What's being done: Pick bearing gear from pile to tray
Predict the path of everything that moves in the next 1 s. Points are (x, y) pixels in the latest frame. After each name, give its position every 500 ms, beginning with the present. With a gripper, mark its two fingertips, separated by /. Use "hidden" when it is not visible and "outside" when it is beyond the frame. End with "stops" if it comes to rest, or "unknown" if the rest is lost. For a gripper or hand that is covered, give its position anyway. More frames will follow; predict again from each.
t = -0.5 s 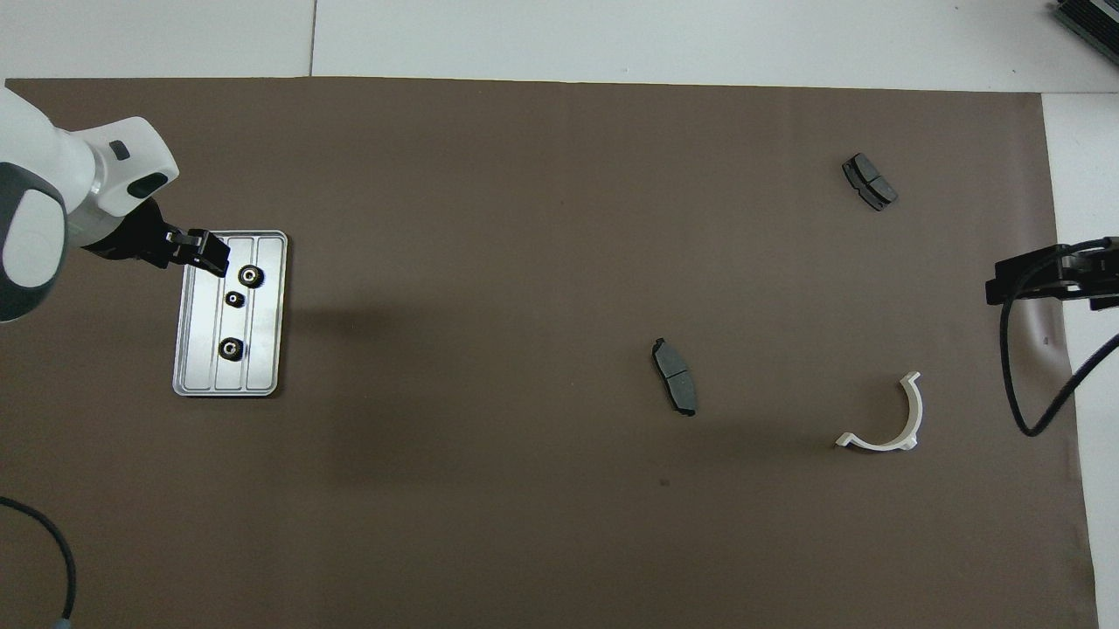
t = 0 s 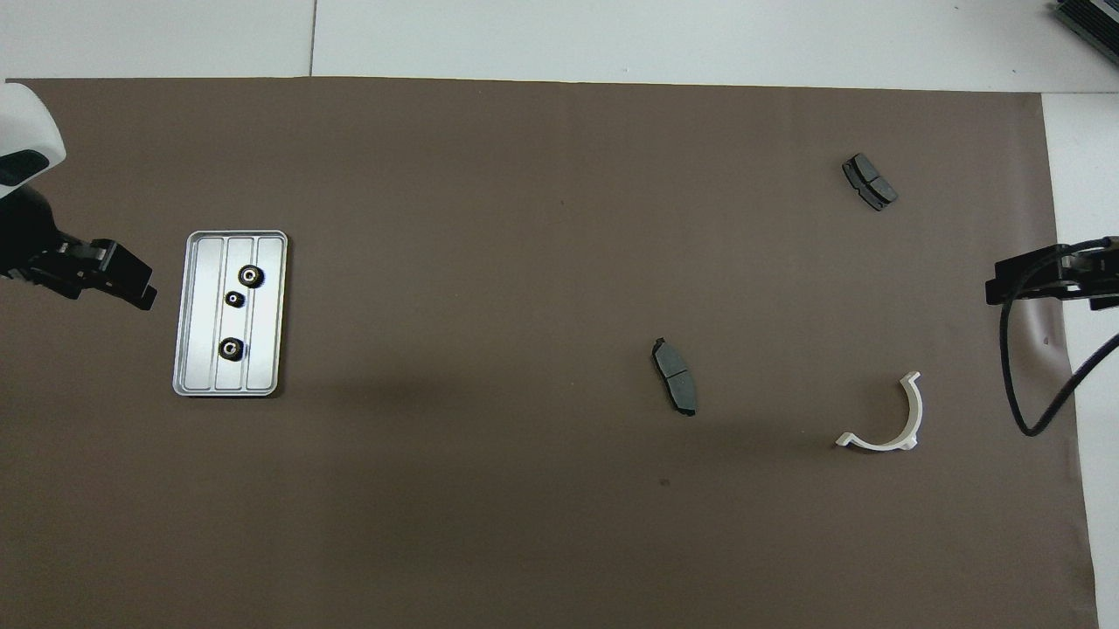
robot's left gripper: (138, 297)/(68, 287) (122, 300)/(26, 287) (131, 278)/(37, 264)

